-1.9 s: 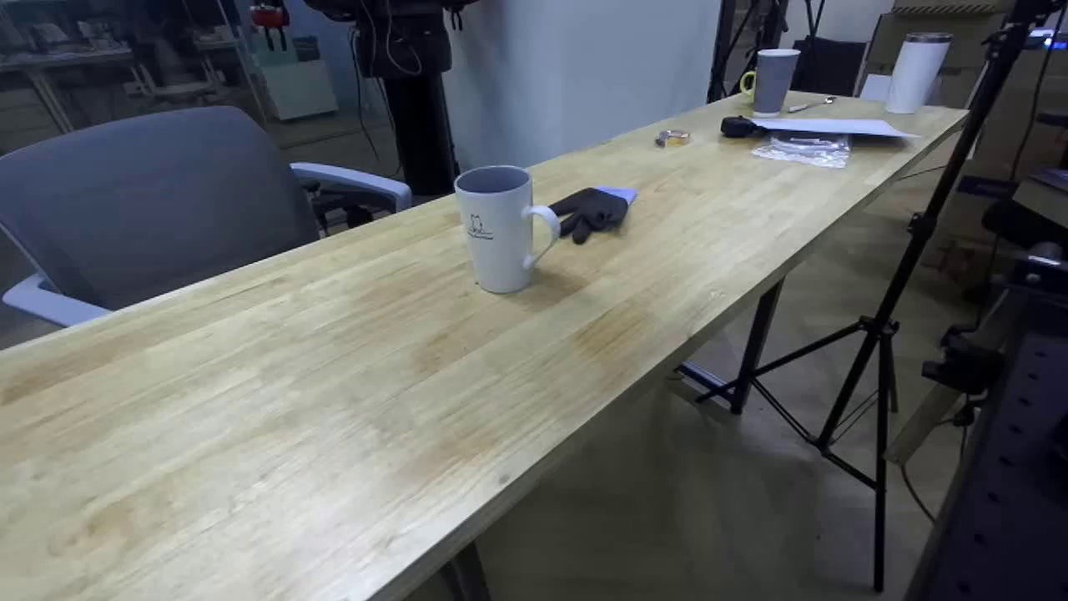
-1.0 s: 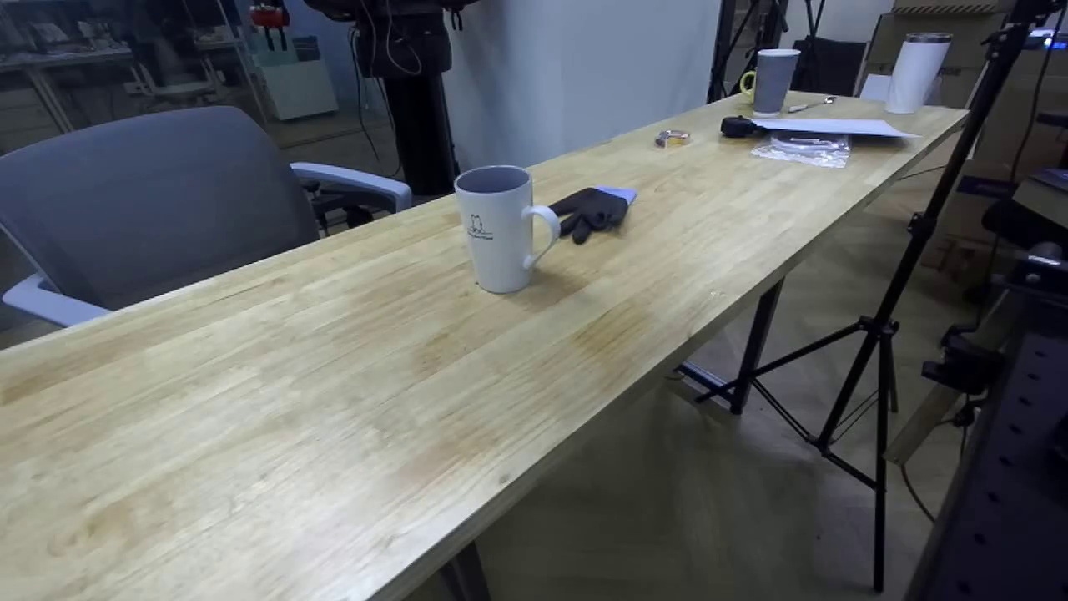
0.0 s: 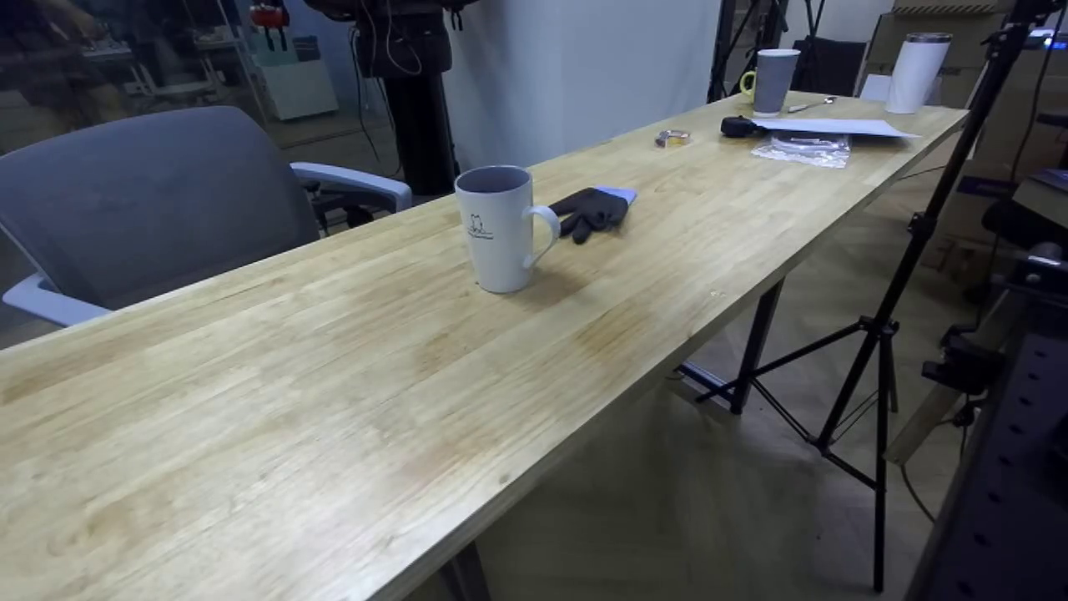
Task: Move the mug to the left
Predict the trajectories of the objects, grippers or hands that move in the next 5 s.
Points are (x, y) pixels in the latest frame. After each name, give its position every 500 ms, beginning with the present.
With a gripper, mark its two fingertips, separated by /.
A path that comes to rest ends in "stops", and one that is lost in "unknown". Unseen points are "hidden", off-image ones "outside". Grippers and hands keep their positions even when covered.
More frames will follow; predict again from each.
gripper: outside outside outside outside outside outside (471, 10)/(368, 21) (495, 69)/(407, 85) (507, 99)/(425, 117) (506, 130)/(427, 149) (503, 153)/(425, 175)

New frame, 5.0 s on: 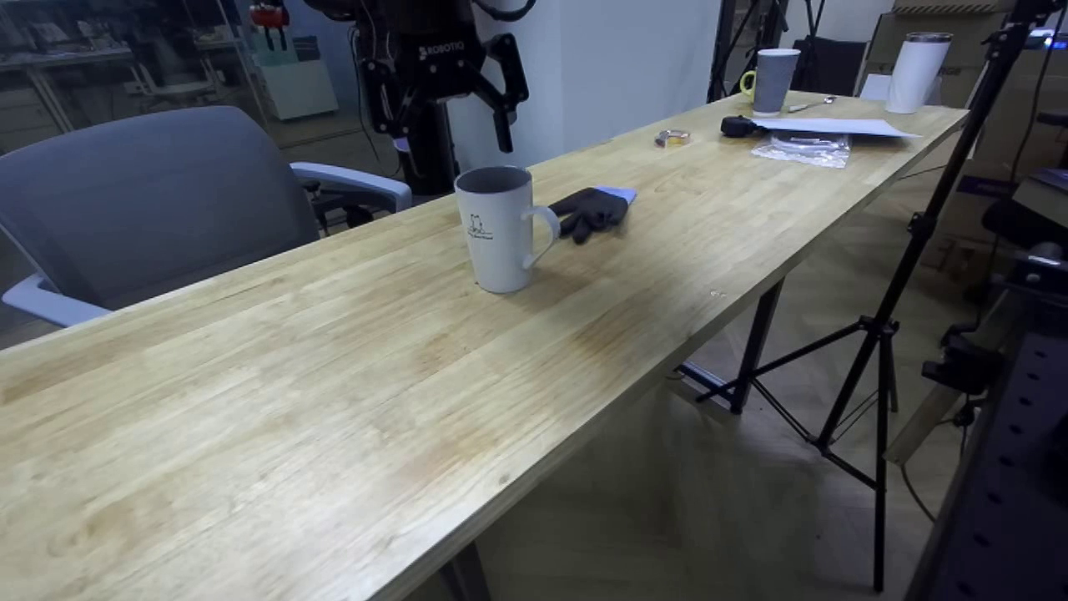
white mug with logo: (501, 229) (501, 229) (501, 229) (501, 229) (501, 229) (501, 229) (510, 220) (496, 207) (463, 194) (429, 183) (384, 205)
gripper: (503, 153)/(425, 175) (498, 174)/(420, 198) (496, 185)/(420, 210) (494, 185)/(419, 210) (497, 192)/(423, 217) (500, 208)/(450, 226) (487, 215)/(474, 220) (478, 194)/(471, 196) (451, 161)/(443, 163) (393, 178)/(384, 181) (343, 199)/(334, 202)

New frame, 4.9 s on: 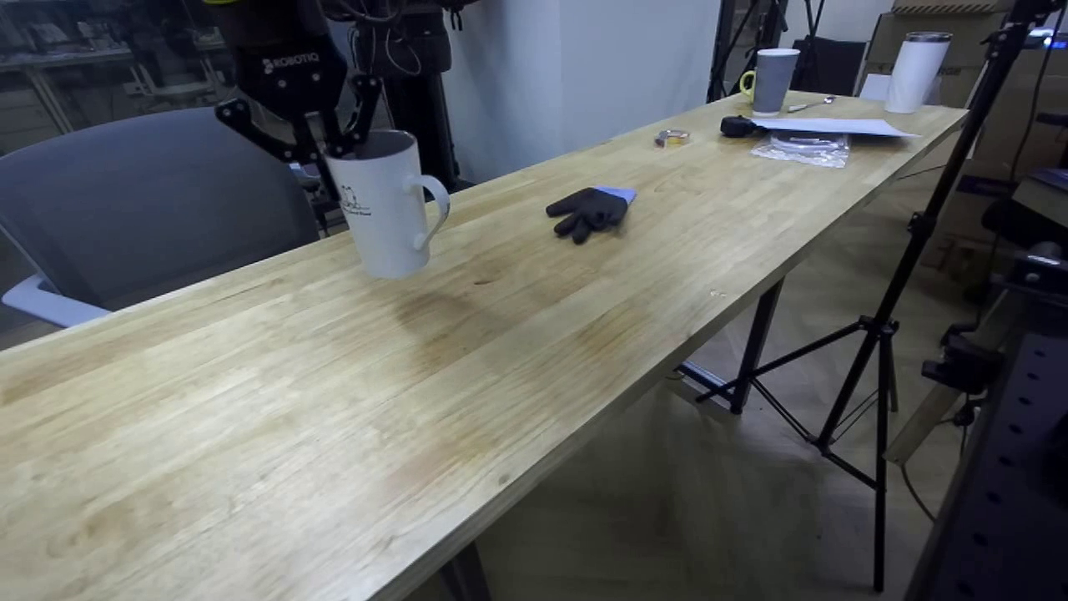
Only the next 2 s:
white mug with logo: (385, 202) (378, 221) (392, 231) (407, 241) (419, 249)
gripper: (348, 197)/(338, 200) (338, 217)/(329, 220) (363, 241)/(354, 245) (377, 250)/(369, 253) (398, 239)/(375, 249)

